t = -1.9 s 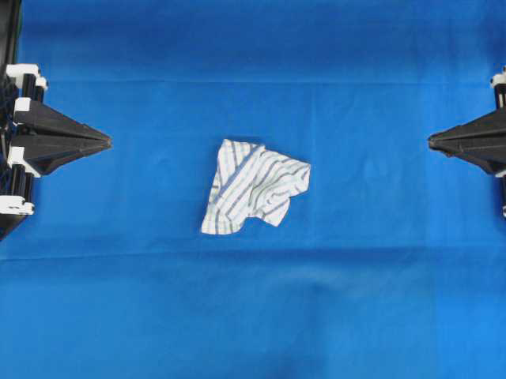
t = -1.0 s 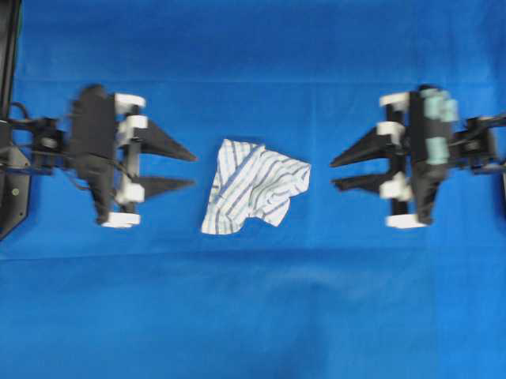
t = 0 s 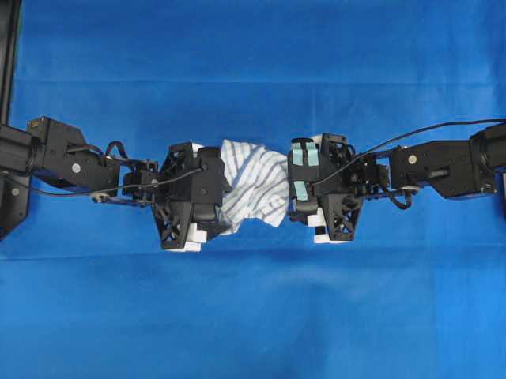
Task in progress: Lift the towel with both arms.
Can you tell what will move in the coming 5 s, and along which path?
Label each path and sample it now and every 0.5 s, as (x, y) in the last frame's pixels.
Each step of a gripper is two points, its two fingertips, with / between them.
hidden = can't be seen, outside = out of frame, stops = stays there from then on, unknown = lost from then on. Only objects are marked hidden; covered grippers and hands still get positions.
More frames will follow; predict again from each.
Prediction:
blue-striped white towel: (253, 186) (253, 185) (260, 191) (254, 152) (249, 133) (251, 142) (272, 189) (281, 207) stops
robot's left gripper: (235, 187)/(232, 232) (232, 198)/(232, 204) (241, 179)/(241, 187) (220, 137)/(219, 147) (201, 117)/(200, 127) (203, 86)/(198, 153) (205, 85)/(200, 165) (243, 150)/(238, 213) (255, 185)/(250, 236) (255, 195)/(250, 241) (250, 214)/(249, 219)
robot's right gripper: (290, 221)/(287, 178) (288, 200)/(288, 187) (290, 181)/(290, 165) (307, 139)/(306, 118) (316, 118)/(316, 94) (314, 133)/(314, 75) (315, 145)/(315, 66) (321, 215)/(319, 154) (311, 244)/(307, 194) (307, 251)/(303, 204) (304, 231)/(303, 215)

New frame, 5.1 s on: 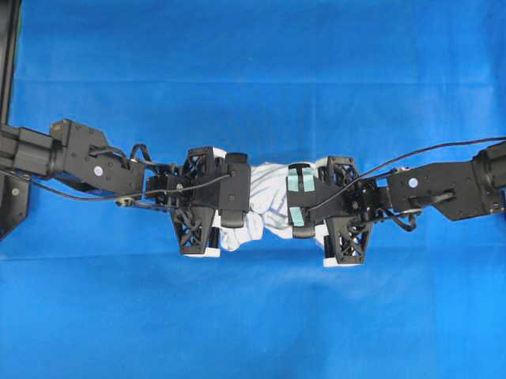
blue-striped white towel: (278, 204) (272, 191) (269, 172) (267, 152) (266, 144) (274, 193) (275, 200) (275, 200) (275, 200) (274, 199) (269, 198)
robot's left gripper: (250, 212)/(249, 218) (251, 184)/(251, 191) (234, 142)/(233, 152) (221, 121)/(220, 131) (224, 90)/(217, 159) (220, 94)/(213, 174) (241, 151)/(236, 212) (251, 188)/(245, 238) (249, 200)/(243, 246) (239, 212)/(239, 217) (237, 188)/(237, 194)
robot's right gripper: (303, 231)/(302, 215) (298, 202)/(298, 182) (313, 156)/(313, 131) (334, 128)/(335, 99) (329, 144)/(330, 89) (321, 158)/(325, 79) (321, 206)/(324, 146) (310, 232)/(309, 180) (307, 244)/(305, 197) (306, 226)/(305, 208) (301, 210)/(301, 190)

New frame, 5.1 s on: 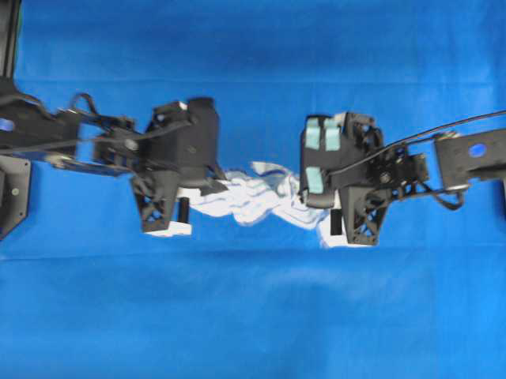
blue-striped white towel: (267, 198) (263, 168) (247, 129) (245, 129) (293, 166) (296, 181) (294, 182) (294, 182) stops
robot's left gripper: (232, 181)/(232, 187) (203, 145)/(203, 152) (166, 106)/(165, 115) (162, 105)/(161, 115) (163, 59)/(152, 152) (202, 107)/(196, 181) (237, 152)/(234, 210) (253, 179)/(250, 228) (257, 186)/(254, 232) (255, 202)/(255, 213) (250, 193)/(250, 198)
robot's right gripper: (300, 200)/(301, 179) (297, 159)/(299, 132) (306, 119)/(308, 85) (306, 116)/(308, 82) (300, 138)/(306, 55) (293, 159)/(301, 82) (308, 200)/(315, 141) (316, 226)/(318, 176) (317, 235)/(318, 188) (316, 217)/(317, 197) (307, 212)/(307, 197)

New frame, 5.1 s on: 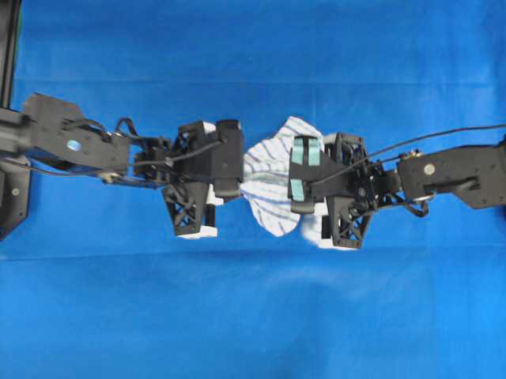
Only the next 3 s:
blue-striped white towel: (289, 181) (272, 168) (254, 150) (250, 117) (246, 132) (255, 184) (255, 184)
robot's left gripper: (248, 190)/(247, 194) (227, 167)/(226, 173) (184, 128)/(183, 136) (161, 103)/(160, 111) (158, 66)/(150, 135) (144, 53)/(134, 148) (196, 113)/(191, 186)
robot's right gripper: (302, 208)/(302, 192) (288, 174)/(291, 154) (285, 118)/(289, 91) (294, 90)/(298, 60) (282, 107)/(290, 32) (280, 118)/(294, 23) (283, 174)/(295, 106)

